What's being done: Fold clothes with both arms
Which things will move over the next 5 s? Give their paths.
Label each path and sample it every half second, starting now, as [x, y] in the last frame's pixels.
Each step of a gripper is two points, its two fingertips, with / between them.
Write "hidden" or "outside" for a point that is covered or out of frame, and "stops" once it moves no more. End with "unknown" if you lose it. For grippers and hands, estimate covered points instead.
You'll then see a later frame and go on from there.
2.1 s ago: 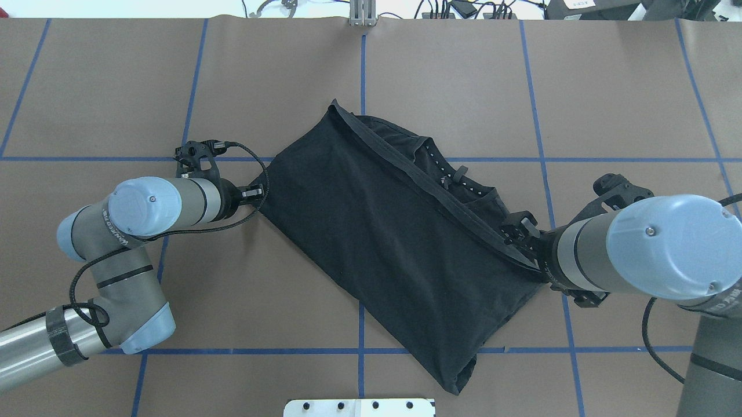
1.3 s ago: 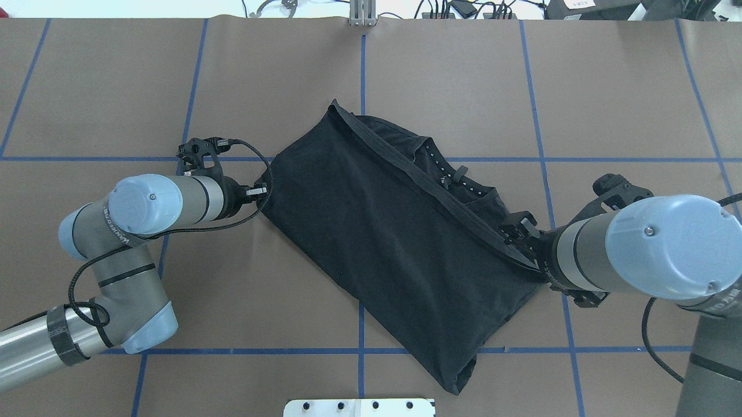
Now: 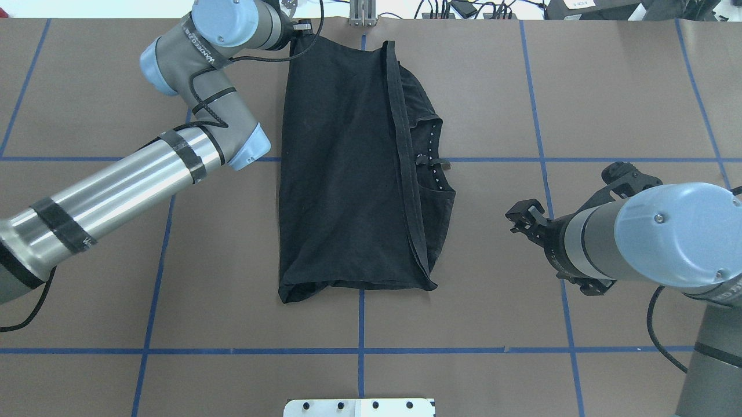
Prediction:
black t-shirt: [357, 169] [356, 169] [356, 169] [356, 169] [356, 169] [356, 169] [356, 169] [356, 169] [362, 175] [377, 198] [387, 216]
robot's left gripper: [293, 36]/[294, 36] [280, 23]/[302, 21] [231, 58]/[270, 55] [210, 72]/[248, 67] [208, 73]/[246, 68] [209, 75]/[248, 69] [211, 76]/[249, 69] [211, 76]/[249, 68] [213, 78]/[250, 70] [252, 156]/[287, 139] [284, 259]/[316, 244]
robot's right gripper: [517, 230]/[559, 271] [488, 227]/[529, 267] [427, 245]/[459, 281] [409, 242]/[438, 275] [406, 232]/[434, 262] [409, 237]/[436, 264] [412, 241]/[434, 264] [421, 251]/[424, 254] [432, 253]/[433, 254] [450, 280]/[452, 281] [463, 299]/[465, 300]

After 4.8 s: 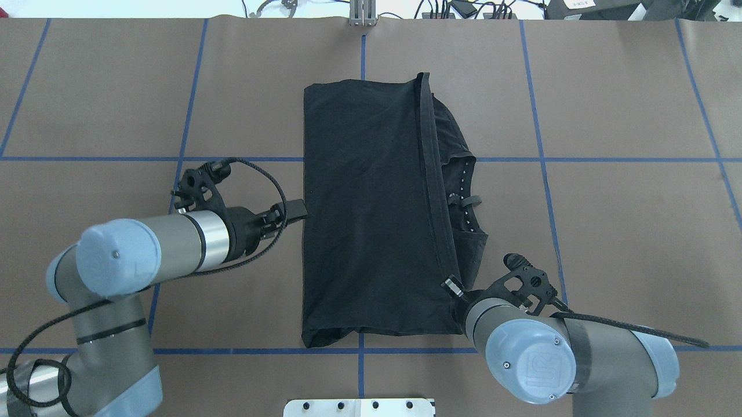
black t-shirt: [386, 214] [388, 217] [388, 218] [388, 218] [389, 218] [389, 219] [392, 220] [398, 225] [405, 232] [413, 239] [416, 223]
robot's left gripper: [274, 225]/[308, 208] [297, 299]/[323, 288] [301, 337]/[325, 327] [301, 351]/[326, 341] [304, 353]/[327, 343] [305, 352]/[326, 343] [317, 345]/[317, 345] [309, 341]/[310, 341] [309, 341]/[309, 341] [314, 334]/[314, 334] [318, 256]/[318, 255]
robot's right gripper: [460, 295]/[462, 297] [464, 300]/[465, 301] [463, 300]/[464, 301] [463, 300]/[464, 301] [464, 300]/[465, 301] [465, 301]/[467, 302] [468, 302]/[469, 303] [476, 302]/[478, 304] [479, 315]/[481, 316] [498, 323]/[499, 325] [519, 263]/[521, 265]

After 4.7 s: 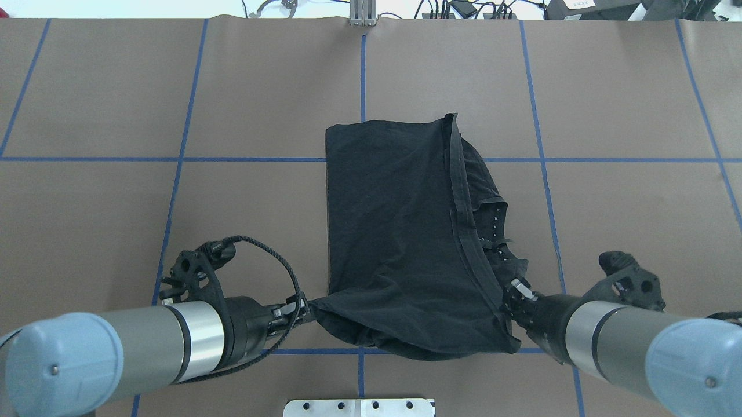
black t-shirt: [415, 241] [417, 215] [419, 195] [419, 187] [413, 176] stops
robot's left gripper: [314, 314]/[314, 314] [325, 226]/[325, 226] [324, 166]/[324, 166] [322, 137]/[322, 136] [308, 100]/[321, 93] [287, 84]/[325, 67] [255, 74]/[298, 70] [132, 62]/[177, 76] outside/[20, 74] outside outside
robot's right gripper: [505, 309]/[506, 311] [513, 241]/[515, 243] [494, 179]/[495, 181] [487, 144]/[488, 146] [468, 91]/[479, 103] [455, 51]/[485, 82] [528, 67]/[564, 91] [666, 80]/[710, 94] outside outside outside

